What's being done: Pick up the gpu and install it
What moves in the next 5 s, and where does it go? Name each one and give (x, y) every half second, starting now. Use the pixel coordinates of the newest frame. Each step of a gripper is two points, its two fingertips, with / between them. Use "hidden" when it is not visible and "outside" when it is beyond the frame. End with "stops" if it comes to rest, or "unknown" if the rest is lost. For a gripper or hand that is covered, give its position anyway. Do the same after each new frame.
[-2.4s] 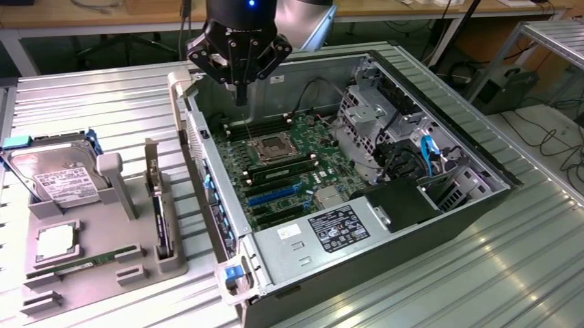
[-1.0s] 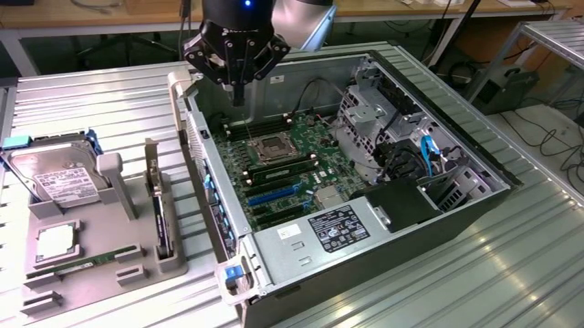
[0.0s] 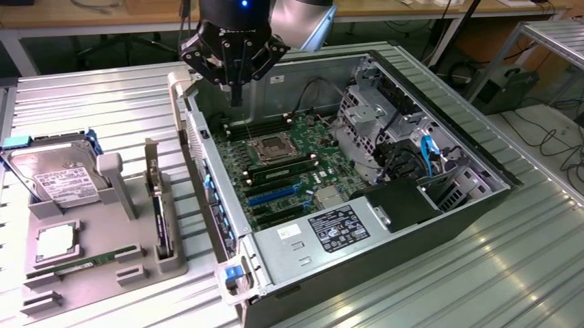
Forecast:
black robot gripper: (234, 106)/(239, 106) (232, 106)/(238, 106) (231, 106)/(237, 106) (230, 106)/(235, 106) (228, 106)/(234, 106) (227, 107)/(232, 107) (225, 107)/(230, 107) (223, 108)/(228, 108) (220, 108)/(226, 108) (216, 108)/(223, 108) (212, 109)/(218, 109)

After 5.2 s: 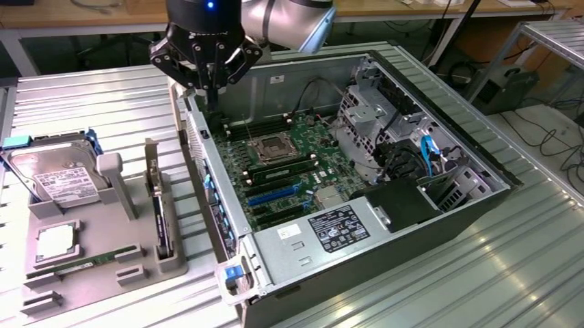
black robot gripper: (210, 109)/(216, 109) (205, 110)/(212, 110) (202, 111)/(208, 110) (200, 112)/(206, 111) (198, 112)/(204, 111) (196, 112)/(203, 111) (195, 113)/(201, 112) (194, 113)/(200, 112) (192, 113)/(198, 112) (188, 114)/(195, 113) (185, 114)/(191, 114)

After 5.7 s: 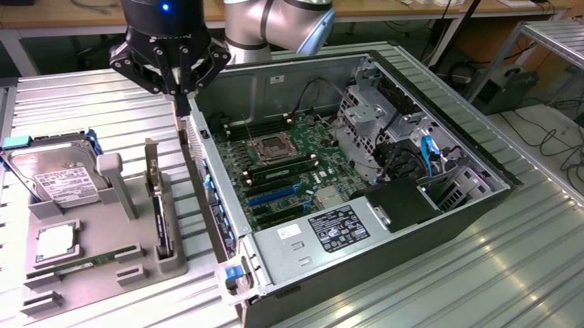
black robot gripper: (180, 115)/(186, 115) (176, 116)/(182, 115) (171, 117)/(178, 116) (167, 118)/(174, 117) (163, 118)/(170, 117) (161, 118)/(168, 118) (161, 118)/(168, 118) (161, 121)/(169, 120) (162, 123)/(169, 122) (163, 126)/(170, 125) (163, 128)/(171, 127)

